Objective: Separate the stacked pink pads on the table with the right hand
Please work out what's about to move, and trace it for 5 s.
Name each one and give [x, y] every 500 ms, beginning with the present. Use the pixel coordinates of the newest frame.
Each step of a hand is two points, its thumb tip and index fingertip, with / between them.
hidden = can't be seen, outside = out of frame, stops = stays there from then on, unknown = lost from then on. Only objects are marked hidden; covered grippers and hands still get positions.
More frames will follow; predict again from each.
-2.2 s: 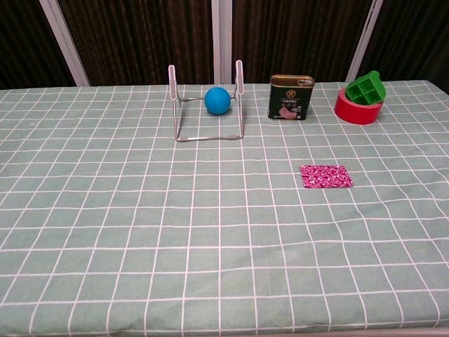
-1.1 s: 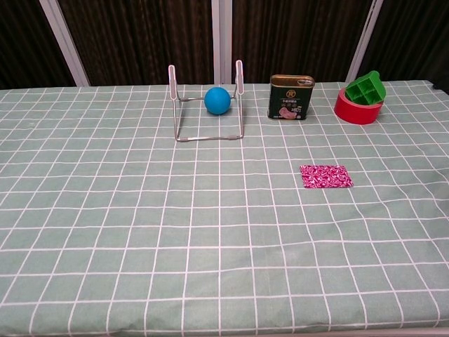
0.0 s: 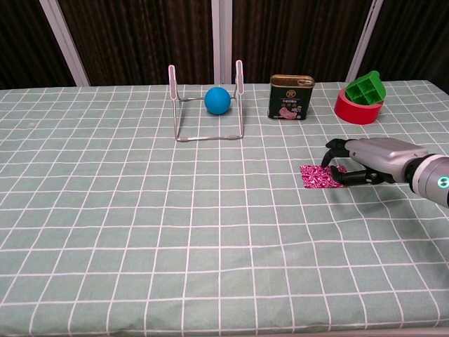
pink patterned pad: [326, 176] [329, 184] [338, 204] [343, 214] stops
pink patterned pad: [326, 176] [327, 180] [329, 185] [329, 185] [329, 185] [337, 185] [345, 185] [348, 185] [365, 185] [382, 185] [385, 185]
right robot hand: [333, 168]/[323, 166] [334, 179]/[323, 177] [344, 197]/[330, 194] [349, 198]/[334, 196] [331, 184]/[319, 182] [344, 186]/[334, 183] [361, 185]/[350, 181] [349, 185]/[337, 182] [351, 190]/[340, 187] [365, 181]/[354, 174] [353, 181]/[343, 163]

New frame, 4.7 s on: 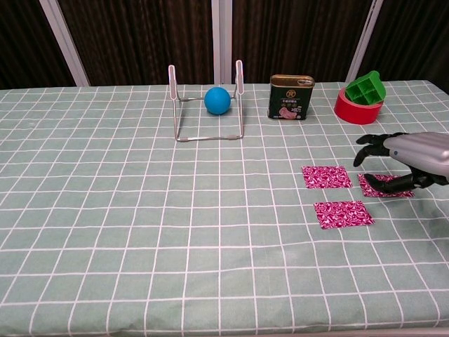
pink patterned pad: [327, 177] [327, 177] [327, 177] [327, 177] [326, 177] [337, 167] [348, 202] [344, 212] stops
right robot hand: [366, 176]/[356, 165] [344, 185]/[335, 162] [335, 189]/[326, 162] [333, 189]/[327, 164] [334, 188]/[327, 163] [346, 179]/[338, 153] [360, 214]/[347, 186] [355, 224]/[343, 196] [355, 228]/[343, 199] [357, 223]/[346, 192] [380, 205]/[370, 176]

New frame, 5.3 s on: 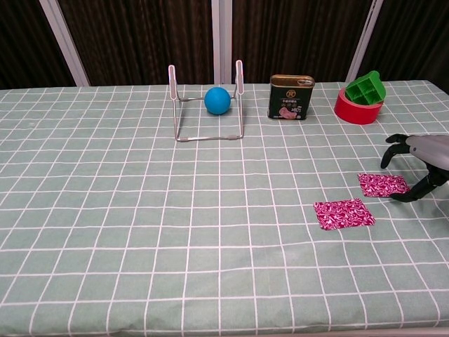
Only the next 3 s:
pink patterned pad: [385, 185] [385, 185] [377, 187] [351, 192] [341, 212] stops
right robot hand: [391, 195]/[383, 167] [389, 200]/[383, 173] [384, 200]/[377, 174] [360, 204]/[349, 178] [350, 224]/[338, 196] [352, 227]/[339, 199] [357, 212]/[344, 178]

